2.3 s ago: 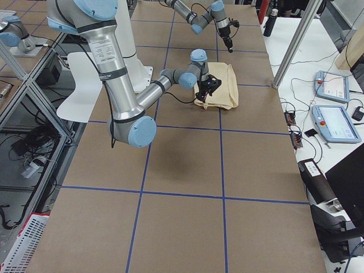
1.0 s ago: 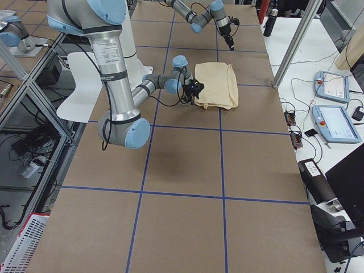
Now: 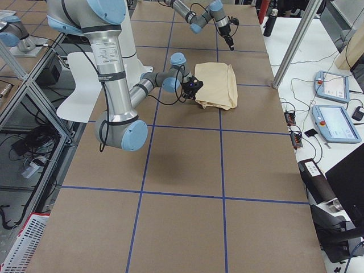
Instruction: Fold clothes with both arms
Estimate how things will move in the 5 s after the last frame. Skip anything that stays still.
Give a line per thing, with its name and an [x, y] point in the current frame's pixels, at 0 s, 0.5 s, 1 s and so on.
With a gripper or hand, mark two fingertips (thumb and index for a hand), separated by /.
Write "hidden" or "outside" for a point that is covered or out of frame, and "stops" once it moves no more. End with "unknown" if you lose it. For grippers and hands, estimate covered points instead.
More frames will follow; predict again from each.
pale yellow shirt: [216, 85] [200, 90] [187, 94] [181, 95] [181, 95] [181, 95] [181, 95] [182, 94] [186, 89] [192, 86] [197, 83]
robot's left gripper: [232, 50]/[233, 51] [231, 49]/[233, 50] [228, 49]/[228, 49] [214, 49]/[215, 49] [189, 65]/[191, 66] [183, 70]/[184, 71] [184, 71]/[185, 73] [185, 73]/[186, 74] [197, 67]/[197, 67] [222, 65]/[222, 65] [233, 61]/[233, 63]
robot's right gripper: [194, 100]/[194, 100] [169, 96]/[169, 96] [142, 95]/[140, 96] [153, 88]/[145, 97] [183, 84]/[174, 94] [195, 84]/[185, 94] [195, 86]/[186, 96] [195, 87]/[186, 97] [195, 89]/[185, 98] [194, 88]/[185, 98] [189, 83]/[180, 92]

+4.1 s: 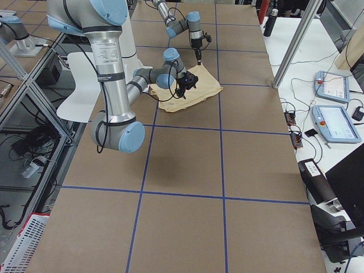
pale yellow shirt: [187, 89] [193, 85] [198, 82] [202, 80] stops
robot's left gripper: [200, 65]/[200, 65] [225, 65]/[225, 65] [233, 60]/[233, 61] [229, 54]/[230, 55] [228, 53]/[229, 54] [228, 53]/[229, 54] [228, 53]/[229, 54] [228, 53]/[229, 54] [224, 52]/[225, 53] [200, 54]/[202, 54] [178, 60]/[182, 60]
robot's right gripper: [195, 89]/[185, 98] [194, 88]/[185, 97] [187, 83]/[177, 92] [181, 82]/[170, 88] [181, 80]/[170, 85] [179, 82]/[168, 87] [178, 83]/[168, 87] [174, 85]/[173, 86] stops

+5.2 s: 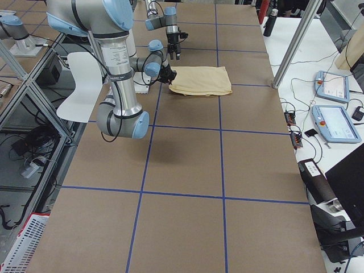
robot's left gripper: [173, 61]/[178, 61] [170, 65]/[175, 65] [170, 66]/[174, 67] [170, 68]/[173, 68] [169, 69]/[171, 69] [169, 69]/[171, 69] [169, 68]/[169, 68] [165, 62]/[165, 62] [174, 54]/[174, 54] [199, 55]/[199, 55] [211, 58]/[211, 58]
robot's right gripper: [171, 85]/[171, 85] [171, 85]/[171, 85] [171, 85]/[171, 85] [171, 85]/[170, 85] [171, 84]/[171, 85] [171, 84]/[171, 84] [171, 84]/[171, 84] [169, 81]/[169, 81] [179, 76]/[178, 76] [203, 77]/[202, 77] [215, 82]/[215, 82]

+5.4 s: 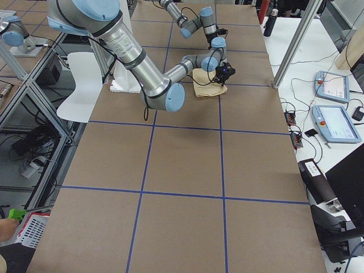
human hand: [13, 220]/[18, 222] outside outside outside [34, 110]/[38, 115] [32, 110]/[36, 115] [29, 111]/[34, 114] [27, 111]/[33, 113] outside outside outside
robot's left gripper: [217, 61]/[218, 61] [224, 58]/[228, 59] [229, 50]/[231, 50] [230, 28]/[229, 29] [225, 7]/[223, 9] outside outside outside stops
robot's right gripper: [224, 86]/[223, 86] [241, 82]/[234, 87] [255, 89]/[246, 98] [258, 118]/[254, 131] [249, 156]/[249, 175] [236, 178]/[235, 199] [228, 166]/[226, 187] [224, 157]/[224, 176] [225, 154]/[226, 173] [225, 149]/[227, 168] [225, 147]/[228, 164]

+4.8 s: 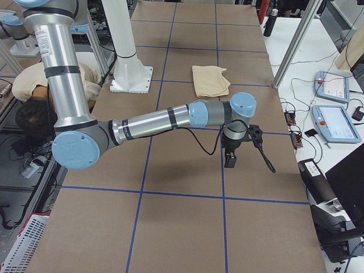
robot's right gripper: [224, 148]/[227, 166] [226, 146]/[230, 163] [223, 149]/[228, 166] [223, 146]/[227, 164] [221, 144]/[226, 162] [221, 142]/[226, 159] [221, 142]/[226, 159] [221, 141]/[226, 159] [221, 142]/[226, 159] [220, 142]/[225, 160] [216, 143]/[220, 161]

